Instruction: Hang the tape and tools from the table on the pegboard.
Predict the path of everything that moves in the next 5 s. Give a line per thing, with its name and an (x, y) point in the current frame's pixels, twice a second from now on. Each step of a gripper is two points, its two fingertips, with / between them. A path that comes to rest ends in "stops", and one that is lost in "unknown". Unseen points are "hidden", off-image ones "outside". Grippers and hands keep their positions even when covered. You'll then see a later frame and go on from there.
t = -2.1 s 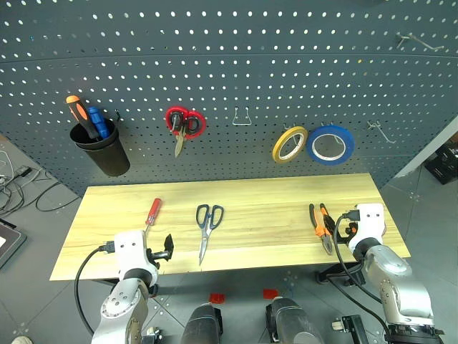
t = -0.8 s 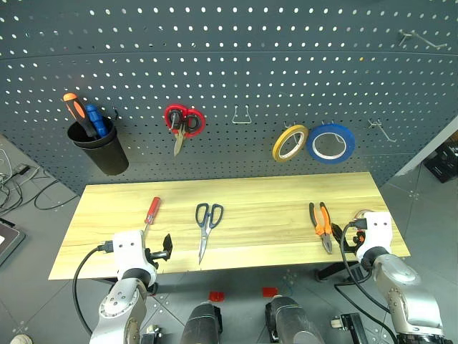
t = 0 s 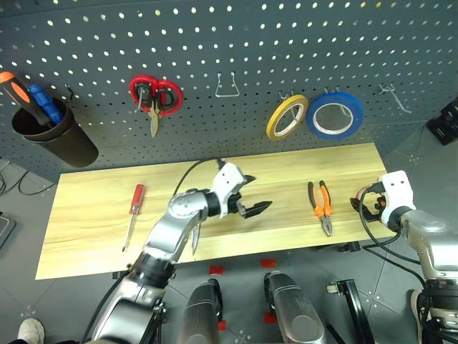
red tape roll: (373, 201) (375, 194) (376, 193) (376, 193) (380, 168) (382, 143) (385, 118) (366, 119) (355, 119) (375, 115) (393, 112)
orange and black pliers: (321, 206) (323, 200) (324, 199) (325, 199) (321, 201) (315, 204) (309, 206) (307, 206) (307, 206) (315, 205) (321, 203)
blue-handled scissors: (199, 216) (194, 208) (195, 207) (195, 207) (195, 212) (193, 218) (192, 224) (190, 225) (190, 224) (194, 217) (198, 211)
red-handled screwdriver: (134, 212) (129, 207) (129, 206) (130, 205) (130, 211) (129, 219) (127, 227) (126, 229) (126, 229) (131, 218) (135, 209)
left gripper: (256, 178)/(272, 202) (301, 179)/(309, 209) (308, 172)/(314, 204) (312, 172)/(318, 204) (312, 161)/(322, 193) (308, 148)/(324, 179) (305, 135)/(327, 165) (292, 155)/(313, 185) (268, 190)/(288, 219) (251, 201)/(272, 227) (237, 209)/(259, 232)
right gripper: (351, 200)/(389, 195) (349, 199)/(384, 193) (354, 193)/(379, 190) (360, 191)/(368, 190) (362, 172)/(368, 170) (362, 152)/(368, 149) (363, 131)/(368, 128) (347, 163)/(371, 159) (330, 196)/(372, 191) (318, 196)/(356, 193) (310, 196)/(341, 194)

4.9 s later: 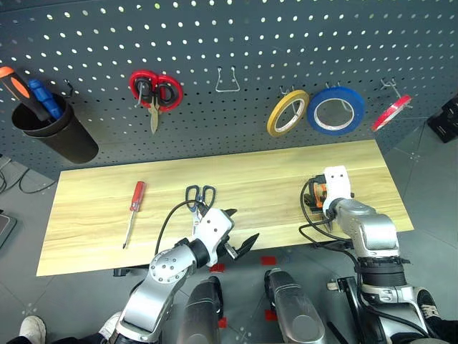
red tape roll: (391, 113) (399, 112) (405, 112) (403, 119) (401, 145) (401, 155) (404, 149) (404, 145) (406, 145) (408, 143) (406, 140)
orange and black pliers: (321, 204) (321, 201) (309, 196) (258, 149) (258, 49) (243, 68) (246, 69) (254, 80) (264, 86) (264, 87) (257, 82)
blue-handled scissors: (198, 211) (199, 209) (200, 209) (202, 210) (213, 219) (218, 221) (218, 217) (216, 214) (218, 214) (215, 215) (212, 214)
red-handled screwdriver: (135, 209) (135, 207) (136, 206) (138, 206) (153, 214) (162, 217) (160, 213) (158, 210) (160, 209) (156, 211) (153, 210)
left gripper: (237, 210)/(259, 233) (237, 203)/(260, 226) (236, 199)/(259, 222) (210, 186)/(245, 206) (157, 134)/(204, 149) (160, 113)/(204, 127) (166, 110)/(208, 125) (167, 112)/(209, 126) (167, 109)/(209, 123) (171, 111)/(212, 125) (174, 129)/(215, 140)
right gripper: (309, 196)/(343, 193) (311, 196)/(330, 195) (302, 200)/(317, 198) (245, 150)/(263, 143) (245, 45)/(275, 47) (226, 66)/(260, 57) (230, 70)/(263, 59) (240, 79)/(270, 70) (240, 77)/(279, 68) (254, 85)/(292, 71) (258, 113)/(291, 93)

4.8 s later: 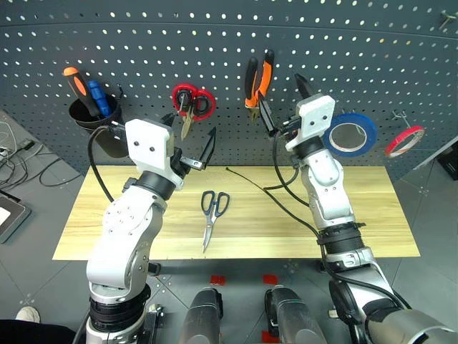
red tape roll: (404, 142) (408, 137) (411, 131) (420, 120) (421, 111) (418, 109) (419, 110) (412, 116) (404, 120) (404, 122) (401, 124)
orange and black pliers: (258, 85) (256, 77) (255, 70) (254, 51) (246, 42) (244, 42) (244, 42) (244, 50) (243, 59) (243, 62) (243, 67)
blue-handled scissors: (213, 215) (211, 212) (210, 210) (207, 204) (204, 202) (202, 201) (195, 197) (184, 173) (168, 139) (157, 128) (166, 127)
red-handled screwdriver: (154, 212) (151, 207) (149, 202) (143, 195) (139, 194) (138, 194) (137, 195) (139, 198) (141, 201) stops
left gripper: (175, 113)/(215, 127) (173, 153)/(214, 160) (171, 193)/(212, 193) (174, 215)/(216, 210) (183, 217)/(212, 212) (194, 215)/(205, 213) (185, 211)/(191, 212) (168, 189)/(176, 192) (150, 160)/(160, 163) (141, 149)/(150, 153) (141, 150)/(163, 156)
right gripper: (258, 91)/(296, 74) (259, 146)/(283, 121) (259, 201)/(270, 168) (260, 221)/(265, 184) (257, 219)/(263, 182) (255, 215)/(261, 178) (262, 199)/(274, 164) (268, 182)/(283, 147) (268, 167)/(286, 132) (267, 160)/(286, 125) (268, 161)/(287, 126)

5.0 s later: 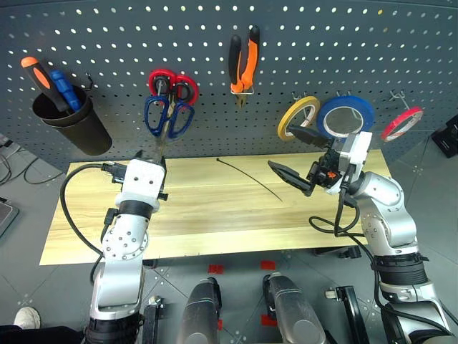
red tape roll: (401, 124) (401, 125) (402, 124) (414, 114) (417, 109) (417, 108) (416, 107) (413, 111) (405, 126) (400, 133) (398, 133)
orange and black pliers: (243, 67) (243, 67) (245, 65) (244, 47) (242, 40) (241, 38) (240, 37) (243, 43) (251, 63) (253, 72) (252, 73)
blue-handled scissors: (166, 127) (172, 107) (179, 102) (172, 91) (164, 85) (157, 83) (163, 82) (167, 86) (182, 99) (184, 106) (181, 106)
red-handled screwdriver: (143, 204) (143, 204) (142, 204) (137, 196) (135, 193) (133, 192) (133, 191) (147, 193) (120, 104) (90, 47) (68, 41)
left gripper: (141, 150)/(163, 156) (132, 164)/(171, 173) (95, 203)/(145, 199) (111, 187)/(159, 187) (116, 185)/(154, 186) (129, 182)/(144, 183) (131, 178)/(142, 180) (149, 180)/(159, 183) (114, 87)/(130, 91) (77, 21)/(99, 24) (51, 20)/(75, 23)
right gripper: (268, 161)/(287, 126) (268, 162)/(287, 127) (241, 178)/(258, 143) (227, 183)/(243, 149) (225, 181)/(241, 149) (224, 179)/(241, 147) (223, 186)/(238, 153) (233, 168)/(252, 135) (232, 146)/(256, 112) (227, 121)/(254, 87) (224, 111)/(252, 77)

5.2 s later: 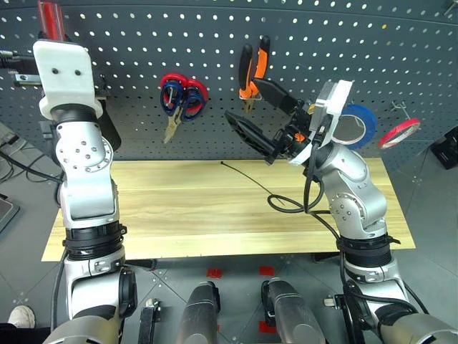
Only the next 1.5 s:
red-handled screwdriver: (62, 47) (78, 81) (94, 93) (98, 93)
left gripper: (44, 32)/(67, 36) (21, 35)/(73, 39) (37, 64)/(106, 67) (82, 107)/(148, 108)
right gripper: (225, 111)/(253, 78) (229, 118)/(255, 85) (242, 134)/(267, 103) (262, 158)/(284, 130)

